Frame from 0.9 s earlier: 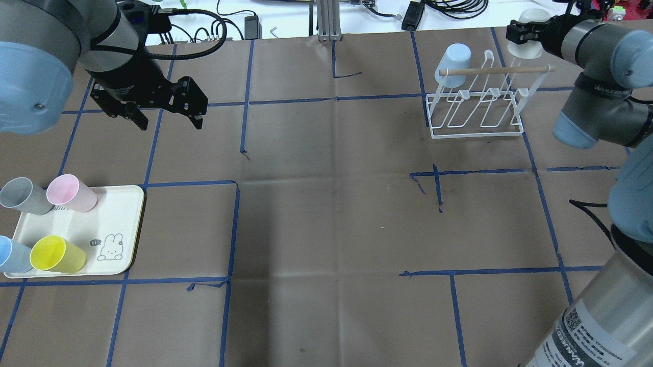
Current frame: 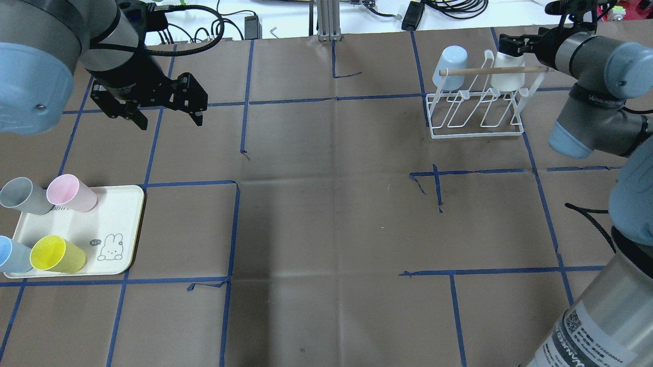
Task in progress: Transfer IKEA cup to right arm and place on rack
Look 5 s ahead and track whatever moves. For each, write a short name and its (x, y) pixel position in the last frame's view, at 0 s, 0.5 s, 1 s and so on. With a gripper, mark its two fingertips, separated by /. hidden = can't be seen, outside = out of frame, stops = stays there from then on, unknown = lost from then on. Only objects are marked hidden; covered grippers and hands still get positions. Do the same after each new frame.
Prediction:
robot's right gripper: (504, 37)/(538, 31) (504, 36)/(540, 31) (505, 32)/(542, 29) (497, 45)/(539, 43) (465, 82)/(516, 80) (449, 115)/(503, 112) (446, 124)/(500, 124) stops

